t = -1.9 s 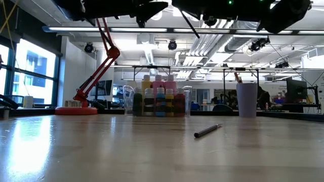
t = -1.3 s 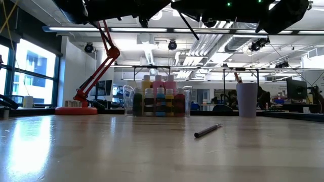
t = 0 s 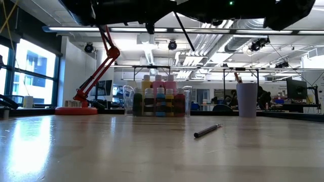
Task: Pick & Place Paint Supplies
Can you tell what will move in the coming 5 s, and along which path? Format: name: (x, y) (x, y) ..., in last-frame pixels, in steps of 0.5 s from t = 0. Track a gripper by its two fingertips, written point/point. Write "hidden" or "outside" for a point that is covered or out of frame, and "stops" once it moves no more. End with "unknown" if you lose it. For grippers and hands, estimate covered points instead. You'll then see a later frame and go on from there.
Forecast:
thin black paintbrush: (182, 26) (180, 30) (179, 34) (177, 39) (179, 36) (178, 36) (178, 36) (183, 39) (210, 37) (242, 39) (249, 51)
robot's left gripper: (177, 4)/(177, 4) (175, 11)/(175, 11) (177, 13)/(177, 12) (177, 16)/(177, 16) (178, 13)/(178, 13) (178, 13)/(178, 12) (179, 13)/(177, 8) (175, 3)/outside (160, 4)/outside (160, 4)/outside (160, 7)/outside
robot's right gripper: (175, 7)/(178, 10) (186, 9)/(186, 15) (180, 9)/(179, 17) (171, 17)/(171, 23) (171, 18)/(171, 21) (171, 19)/(171, 19) (171, 17)/(171, 18) (173, 22)/(173, 22) (201, 25)/(201, 25) (243, 30)/(243, 30) (246, 41)/(246, 41)

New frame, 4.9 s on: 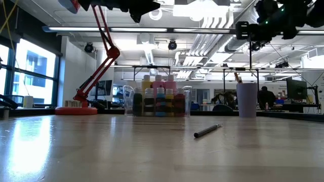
thin black paintbrush: (250, 48) (245, 61) (244, 76) (245, 83) (247, 93) (248, 97) stops
robot's left gripper: (160, 6)/outside (159, 9)/(156, 1) (159, 9)/(156, 1) (159, 9)/(156, 1) (159, 9)/(156, 1) (160, 12)/(157, 5) (157, 19)/(155, 13) (155, 24)/(152, 17) (155, 24)/(152, 18) (156, 22)/(153, 16) (143, 29)/(142, 24)
robot's right gripper: (248, 39)/(249, 39) (243, 52)/(244, 52) (241, 64)/(241, 64) (242, 66)/(246, 65) (239, 64)/(247, 63) (230, 33)/(237, 31) (202, 7)/(204, 9) (196, 18)/(196, 19) (194, 24)/(193, 26) stops

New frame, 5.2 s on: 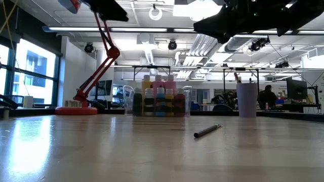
robot's left gripper: (131, 21)/(129, 17) (116, 20)/(111, 13) (116, 33)/(111, 27) (86, 59)/(85, 50) (58, 61)/(64, 49) (37, 59)/(44, 47) (44, 60)/(52, 49) (50, 61)/(56, 50) (60, 59)/(67, 48) (69, 57)/(75, 47) (80, 47)/(86, 35)
robot's right gripper: (194, 25)/(193, 28) (194, 24)/(193, 27) (194, 24)/(193, 27) (194, 24)/(193, 27) (194, 24)/(193, 27) (194, 26)/(193, 28) (194, 21)/(193, 24) stops

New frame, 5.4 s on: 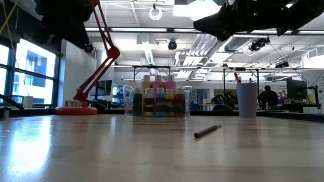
robot's left gripper: (84, 48)/(87, 44) (17, 58)/(17, 58) outside outside outside outside outside outside outside outside outside
robot's right gripper: (194, 23)/(193, 25) (194, 26)/(193, 28) (194, 30)/(194, 32) (194, 30)/(194, 32) (194, 30)/(194, 32) (194, 30)/(194, 32) (194, 30)/(194, 32) (195, 36)/(195, 37) stops

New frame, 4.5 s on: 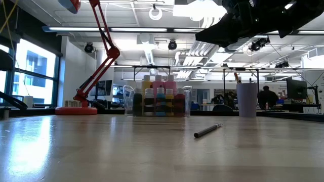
black paintbrush with tan bristles: hidden hidden hidden hidden hidden hidden hidden (31, 47) (73, 35) (93, 30) (135, 35)
robot's left gripper: outside outside outside outside outside outside outside (62, 31)/(62, 31) (92, 6)/(92, 6) outside (146, 11)/(146, 11)
robot's right gripper: (195, 35)/(195, 37) (195, 35)/(195, 37) (195, 35)/(195, 37) (195, 35)/(195, 37) (195, 35)/(195, 37) (195, 35)/(195, 37) (195, 36)/(195, 37) (196, 38)/(195, 39) (196, 17)/(194, 20) (189, 13)/(185, 20) (189, 4)/(183, 13)

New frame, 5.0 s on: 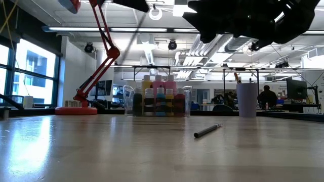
black paintbrush with tan bristles: (135, 35) (171, 38) (182, 42) (183, 45) (183, 46) (188, 50) (195, 54) (227, 38) (234, 45) (236, 56) (237, 68)
robot's left gripper: (146, 11)/(146, 11) (184, 4)/(184, 4) (200, 7)/(200, 7) (198, 10)/(198, 10) (197, 13)/(197, 13) (195, 14)/(199, 10) outside (164, 16)/(167, 8) (156, 28)/(157, 22) stops
robot's right gripper: (189, 4)/(183, 13) (189, 6)/(183, 15) (184, 20)/(181, 28) (183, 21)/(182, 24) (183, 24)/(183, 24) (183, 24)/(183, 24) (191, 35)/(191, 35) (220, 28)/(220, 28) (236, 28)/(237, 28) (228, 41)/(228, 41) (232, 58)/(232, 58)

